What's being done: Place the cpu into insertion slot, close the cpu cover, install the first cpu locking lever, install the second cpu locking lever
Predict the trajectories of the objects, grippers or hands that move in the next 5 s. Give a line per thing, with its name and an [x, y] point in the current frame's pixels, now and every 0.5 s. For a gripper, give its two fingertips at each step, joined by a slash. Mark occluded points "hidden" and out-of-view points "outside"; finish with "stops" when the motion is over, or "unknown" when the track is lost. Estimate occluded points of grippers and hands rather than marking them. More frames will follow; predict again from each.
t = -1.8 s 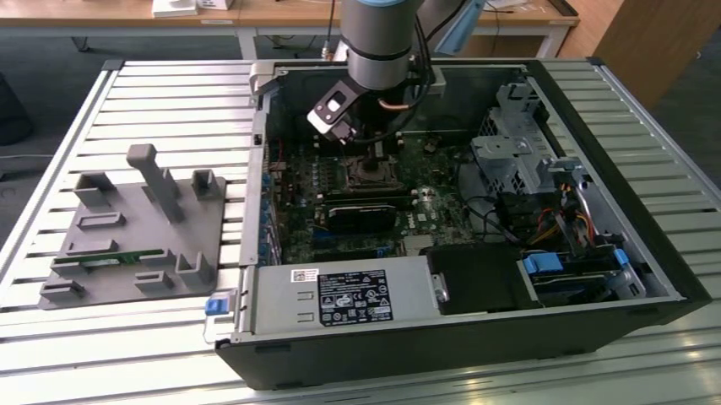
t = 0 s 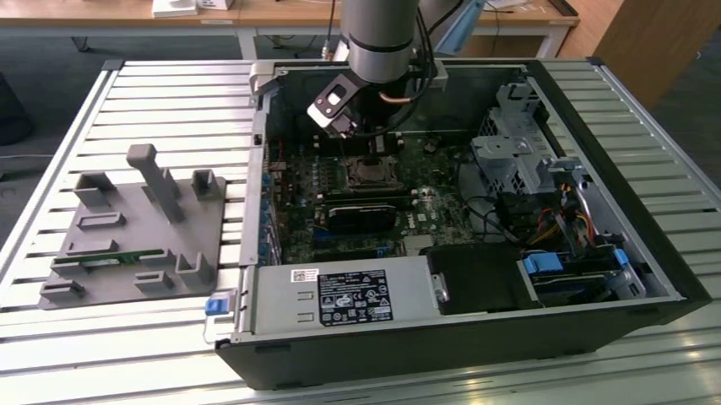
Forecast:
gripper: [371, 172]/[371, 172] [372, 169]/[372, 169] [372, 166]/[372, 165] [372, 161]/[372, 161] [373, 156]/[373, 156] [373, 152]/[373, 152] stops

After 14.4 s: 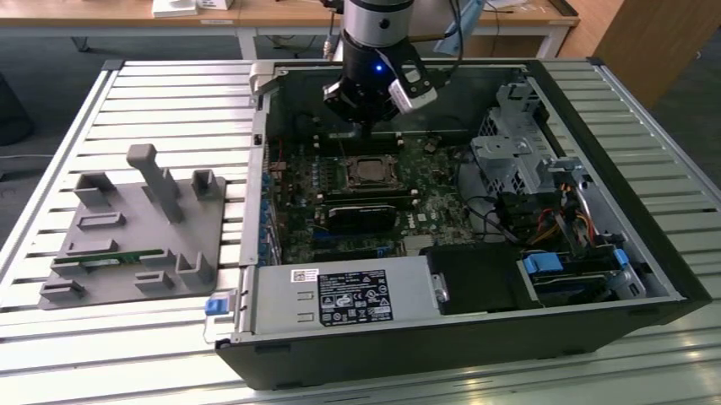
gripper: [364, 145]/[364, 145] [358, 146]/[358, 146] [354, 146]/[354, 146] [349, 146]/[349, 147] [343, 147]/[342, 147] [337, 147]/[337, 147] [335, 146]/[334, 147] [331, 146]/[330, 146] [330, 144]/[329, 144] stops

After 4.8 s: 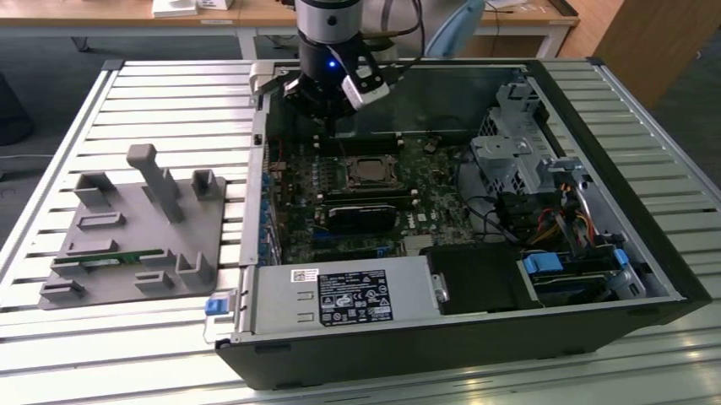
metal cpu locking lever: [341, 143] [347, 142] [356, 144] [365, 149] stops
gripper: [331, 141]/[330, 141] [342, 141]/[341, 141] [348, 141]/[347, 141] [348, 139]/[348, 139] [350, 140]/[349, 140] [354, 142]/[353, 142] [355, 144]/[355, 144] [355, 146]/[355, 146] [358, 147]/[357, 147] [362, 148]/[362, 148] [365, 149]/[364, 149]

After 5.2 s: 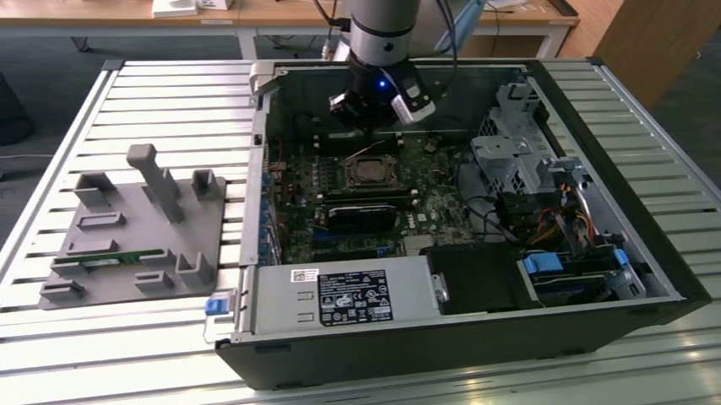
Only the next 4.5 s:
gripper: [366, 149]/[365, 149] [367, 150]/[367, 150] [370, 150]/[369, 150] [374, 152]/[373, 152] [375, 154]/[374, 154] [375, 157]/[375, 157] stops

